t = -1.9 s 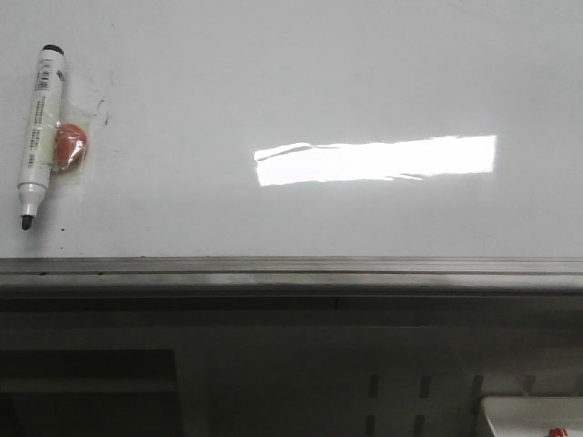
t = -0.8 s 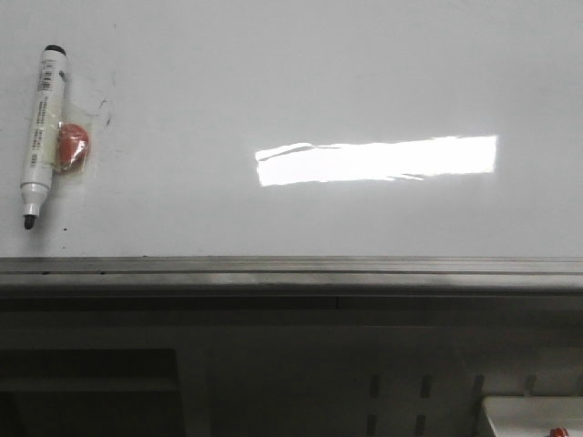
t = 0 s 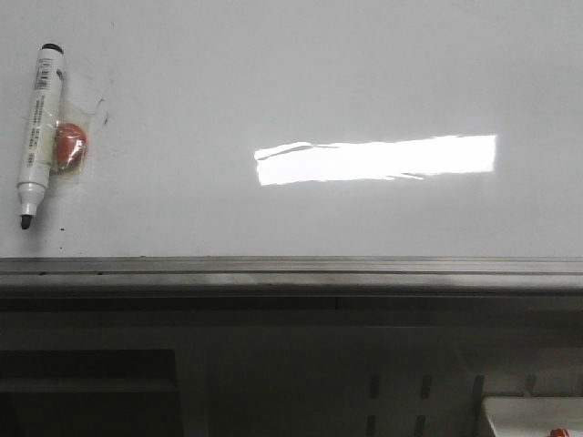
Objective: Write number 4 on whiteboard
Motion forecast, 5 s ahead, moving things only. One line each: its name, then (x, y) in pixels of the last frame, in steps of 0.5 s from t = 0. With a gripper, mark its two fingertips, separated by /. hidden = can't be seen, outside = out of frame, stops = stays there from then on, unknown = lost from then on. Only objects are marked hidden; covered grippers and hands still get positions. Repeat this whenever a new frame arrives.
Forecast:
white marker with taped red magnet: (45, 135) (45, 135) (45, 135) (45, 135) (45, 135) (45, 135) (47, 134) (105, 48) (124, 27) (131, 17) (135, 9)
robot's left gripper: outside outside outside outside outside (31, 131)/(82, 126) (61, 144)/(73, 143) (122, 55)/(130, 67) (147, 23)/(154, 40) (148, 24)/(154, 40) outside/(96, 7)

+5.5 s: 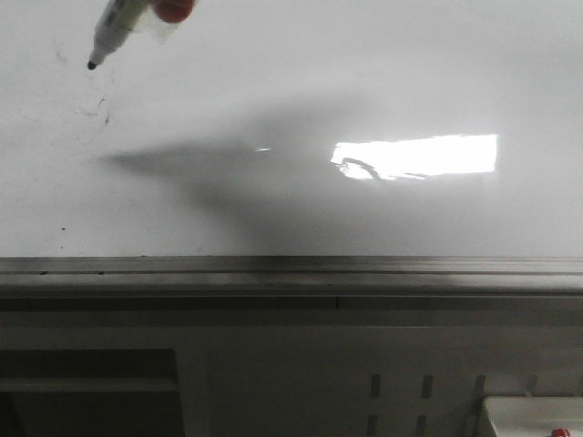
white marker with taped red magnet: (138, 2) (142, 14) (149, 73) (176, 82) (189, 61) (163, 64) (113, 84) (70, 100) (40, 110) (11, 121) (6, 127)
robot's left gripper: outside outside outside outside outside outside (64, 89)/(95, 131) (107, 125)/(115, 136) (65, 147)/(75, 145) (29, 176)/(41, 171) (10, 168)/(67, 143)
robot's right gripper: outside outside (158, 45)/(174, 44) (224, 50)/(238, 50) outside (210, 88)/(224, 88) (124, 24)/(144, 26) (91, 15)/(114, 18) outside outside outside

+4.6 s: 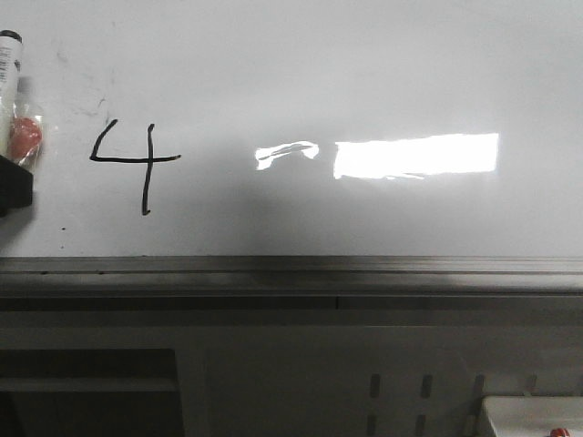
white marker with taped red magnet: (5, 123) (6, 128) (8, 134) stops
robot's left gripper: (29, 176)/(41, 171) (7, 162)/(66, 135) outside outside outside outside outside outside stops

